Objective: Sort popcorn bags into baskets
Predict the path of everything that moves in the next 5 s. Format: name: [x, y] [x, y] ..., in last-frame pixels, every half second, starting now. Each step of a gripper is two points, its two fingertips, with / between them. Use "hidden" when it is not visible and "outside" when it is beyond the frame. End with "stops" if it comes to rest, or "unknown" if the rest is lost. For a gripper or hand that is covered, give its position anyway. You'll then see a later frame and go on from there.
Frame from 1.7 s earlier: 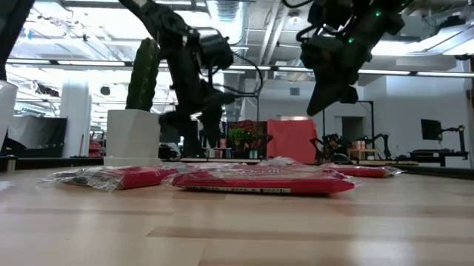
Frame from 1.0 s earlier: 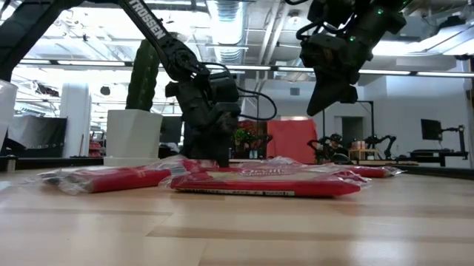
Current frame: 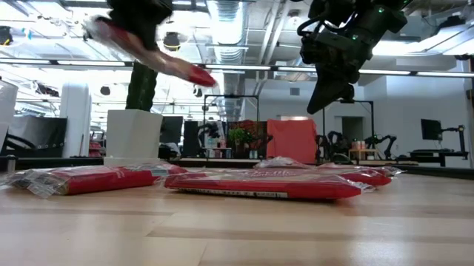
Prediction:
red popcorn bag: [152, 53] [57, 34] hidden hidden hidden hidden hidden hidden hidden hidden hidden
red popcorn bag: [93, 178] [93, 178] [93, 178] [93, 178] [93, 178] [93, 178] [93, 178] [94, 178] [97, 179] [104, 181] [126, 182]
red popcorn bag: [263, 185] [263, 185] [263, 185] [263, 185] [263, 185] [263, 185] [263, 185] [263, 185] [263, 185] [271, 184] [313, 183]
robot's left gripper: [152, 50]/[152, 50] outside outside outside outside outside [21, 21]/outside [115, 99]/[139, 85] [93, 158]/[122, 140] [88, 184]/[118, 162] [125, 200]/[143, 184]
robot's right gripper: [310, 110]/[310, 111] [308, 108]/[309, 109] [308, 107]/[308, 109] [308, 107]/[309, 108] [309, 108]/[309, 108] [308, 106]/[309, 108] [294, 74]/[295, 78] [298, 72]/[299, 75] [302, 73]/[302, 76] [300, 75]/[300, 78] [263, 123]/[263, 124]

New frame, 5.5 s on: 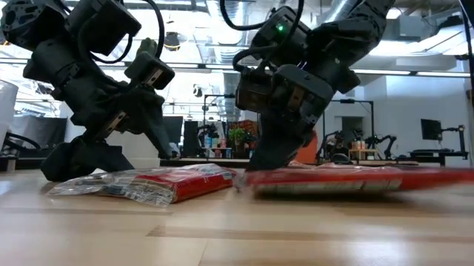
red popcorn bag: [148, 183] [124, 176] [141, 153] [126, 66] [48, 28] hidden hidden hidden hidden hidden hidden
red popcorn bag: [283, 166] [283, 166] [283, 166] [283, 166] [283, 166] [283, 166] [283, 166] [283, 166] [283, 166] [273, 166] [259, 166]
red popcorn bag: [355, 181] [305, 175] [311, 183] [314, 186] [314, 186] [314, 186] [314, 186] [314, 186] [314, 186] [316, 187] [320, 188]
robot's left gripper: [133, 196]/[159, 171] [144, 189]/[170, 164] [168, 164]/[170, 163] [169, 61]/[169, 60] outside outside outside outside [148, 56]/[166, 36] [212, 103]/[226, 87] [232, 144]/[247, 128]
robot's right gripper: [249, 177]/[249, 177] [227, 184]/[227, 185] [234, 123]/[234, 124] [265, 56]/[265, 56] [274, 67]/[274, 68] [275, 66]/[275, 67] [275, 66]/[275, 68] [280, 74]/[280, 75] [286, 124]/[286, 124] [289, 169]/[290, 169] [276, 151]/[277, 151]

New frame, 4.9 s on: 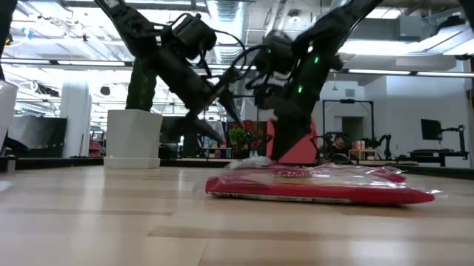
red popcorn bag: [259, 166] [258, 166] [254, 166] [241, 165] [231, 163] [240, 146] [201, 109] [122, 62] [44, 16] hidden hidden
robot's left gripper: [230, 139]/[245, 123] [227, 156]/[244, 140] [221, 164]/[236, 146] [223, 176]/[239, 158] [229, 169]/[240, 156] [245, 147]/[247, 144] [247, 81]/[247, 80] outside outside outside outside
robot's right gripper: [273, 160]/[274, 160] [289, 152]/[290, 152] [282, 178]/[283, 178] [267, 173]/[268, 173] [260, 175]/[261, 175] [261, 164]/[262, 164] [290, 87]/[291, 88] [308, 67]/[308, 68] stops

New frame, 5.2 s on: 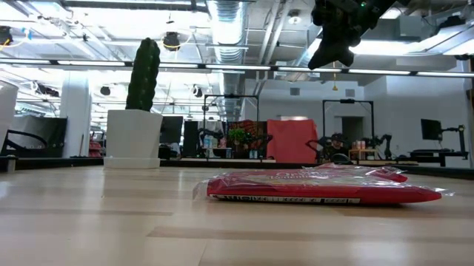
red popcorn bag: [339, 175] [339, 175] [339, 175] [339, 175] [339, 175] [330, 175] [307, 174] [276, 172] [274, 170] [227, 83] [68, 46]
robot's left gripper: outside outside [111, 24]/outside [211, 94]/[224, 63] [260, 128]/[272, 98] [264, 166]/[281, 140] [264, 176]/[280, 148] [265, 173]/[276, 152] [271, 164]/[271, 163] [222, 77]/[222, 77] [38, 12]/[39, 11]
robot's right gripper: [309, 66]/[309, 68] [309, 66]/[310, 68] [336, 112]/[336, 113] [388, 146]/[388, 147] [416, 158]/[417, 158] [412, 187]/[412, 188] [368, 183]/[369, 183] [323, 167]/[324, 168] [320, 139]/[321, 140] [346, 116]/[347, 117] [350, 120]/[351, 120]

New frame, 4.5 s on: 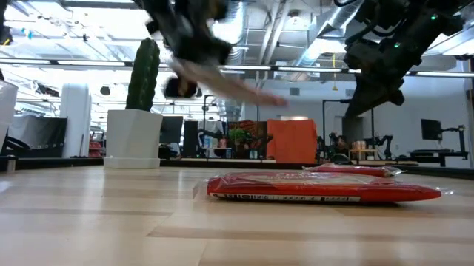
red popcorn bag: [227, 83] [68, 46] [2, 58] hidden hidden hidden hidden hidden hidden hidden hidden
red popcorn bag: [322, 188] [322, 188] [322, 188] [322, 188] [322, 188] [322, 188] [322, 188] [322, 188] [310, 189] [289, 189] [261, 188]
robot's left gripper: [222, 77]/[222, 77] [38, 12]/[39, 11] outside outside outside outside [127, 35]/[135, 9] [226, 94]/[231, 70] [258, 154]/[261, 120] [252, 175]/[249, 142] [247, 173]/[238, 132]
robot's right gripper: [346, 116]/[347, 117] [350, 120]/[351, 120] [351, 120]/[351, 121] [350, 120]/[351, 121] [350, 120]/[351, 121] [349, 119]/[350, 120] [368, 115]/[368, 115] [413, 155]/[412, 156] [444, 178]/[442, 179] [400, 216]/[399, 216] [369, 216]/[368, 216]

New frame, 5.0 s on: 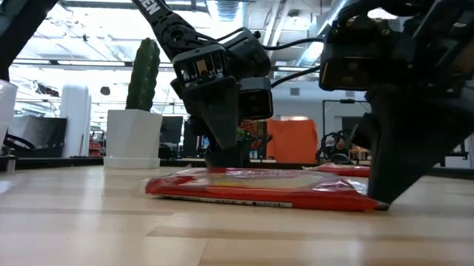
red popcorn bag: [261, 188] [203, 178] [196, 174] [190, 113] [124, 31] [13, 7] [4, 2] [1, 35] hidden hidden hidden
robot's left gripper: [247, 173]/[238, 132] [239, 180]/[230, 141] [231, 183]/[229, 169] [229, 133]/[229, 131] [149, 3]/[149, 1] outside outside outside outside [57, 42]/[70, 2] [212, 84]/[223, 59]
robot's right gripper: [369, 216]/[368, 216] [302, 193]/[302, 193] [290, 185]/[290, 185] [339, 112]/[338, 113] [358, 82]/[358, 83] [354, 88]/[354, 88] [351, 91]/[351, 92] [355, 94]/[354, 95] [356, 95]/[356, 96] [344, 112]/[344, 112] [349, 146]/[350, 145]

